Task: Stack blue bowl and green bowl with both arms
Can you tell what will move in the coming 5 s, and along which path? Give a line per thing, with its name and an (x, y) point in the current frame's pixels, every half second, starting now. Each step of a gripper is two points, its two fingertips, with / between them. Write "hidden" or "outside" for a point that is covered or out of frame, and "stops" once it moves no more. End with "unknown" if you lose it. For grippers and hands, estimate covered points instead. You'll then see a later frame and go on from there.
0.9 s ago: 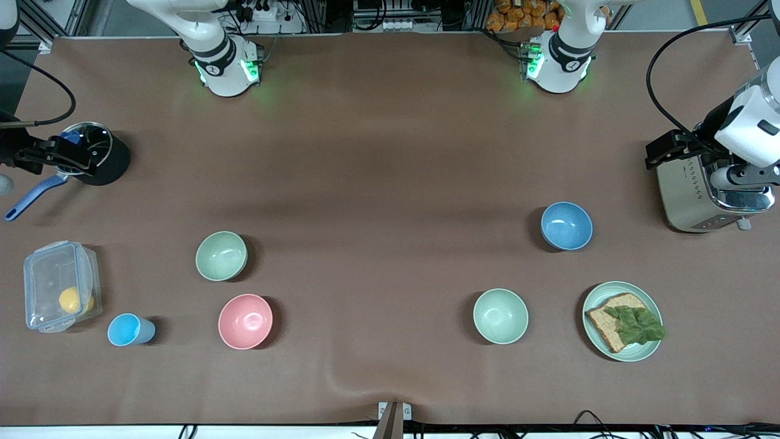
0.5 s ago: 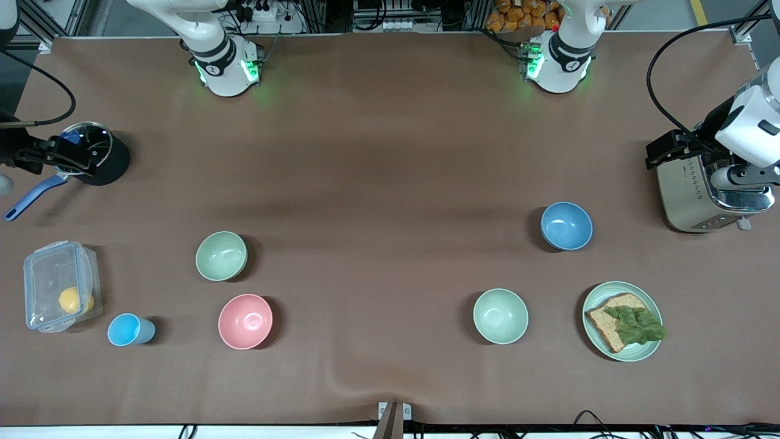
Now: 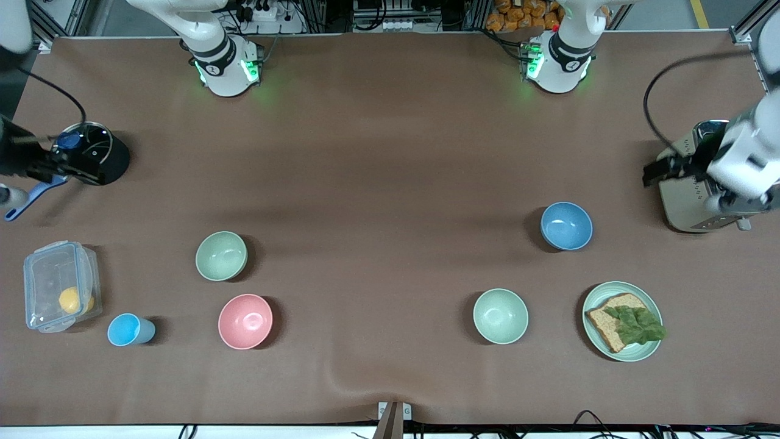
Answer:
green bowl: (221, 256) (221, 256) (221, 256) (221, 256) (221, 256) (225, 259) (274, 251) (347, 230) (375, 222) stops
blue bowl: (567, 226) (567, 226) (567, 225) (568, 225) (570, 222) (573, 220) (560, 212) (517, 201) (473, 200) (432, 203) (402, 208)
robot's left gripper: (646, 183)/(693, 178) (609, 226)/(645, 221) (587, 218)/(619, 213) (582, 218)/(607, 214) (589, 219)/(592, 219) (595, 222)/(596, 222) (590, 212)/(592, 212) (542, 202)/(544, 202) (487, 198)/(489, 197) (462, 203)/(463, 202) (420, 209)/(422, 208)
robot's right gripper: (55, 180)/(103, 181) (121, 248)/(158, 249) (181, 266)/(214, 265) (189, 265)/(221, 264) (195, 257)/(216, 258) (206, 259)/(208, 259) (235, 255)/(237, 255) (336, 225)/(338, 226) (358, 215)/(365, 217) (335, 218)/(362, 230) (318, 223)/(338, 248)

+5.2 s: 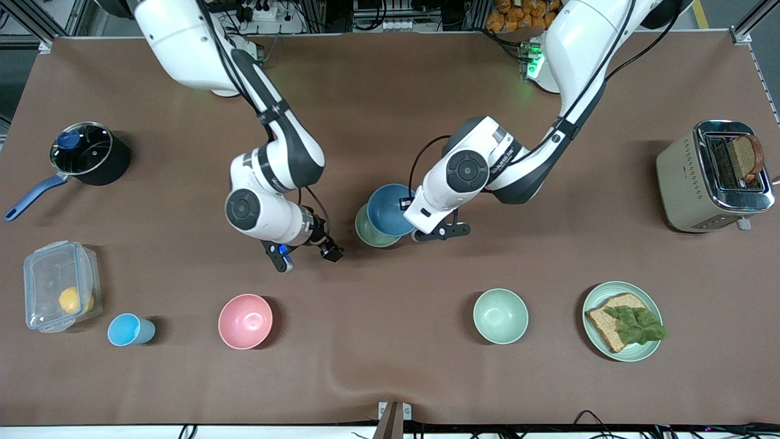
blue bowl: (394, 210) (385, 212) (382, 215) (380, 217) stops
robot's left gripper: (417, 209)/(419, 209) (408, 211)/(410, 211) (405, 213)/(406, 213) (403, 216)/(404, 216) (401, 217)/(404, 217) (389, 222)/(413, 219) (437, 233)/(472, 223) (580, 206)/(626, 196) (624, 188)/(673, 180) (634, 176)/(685, 171) (630, 166)/(681, 161)
robot's right gripper: (324, 224)/(341, 250) (340, 222)/(355, 248) (338, 224)/(352, 251) (333, 227)/(345, 255) (333, 228)/(346, 256) (333, 230)/(346, 258) (300, 240)/(322, 263) (205, 242)/(235, 257) (166, 212)/(203, 213) (104, 193)/(147, 187) (76, 167)/(123, 163)

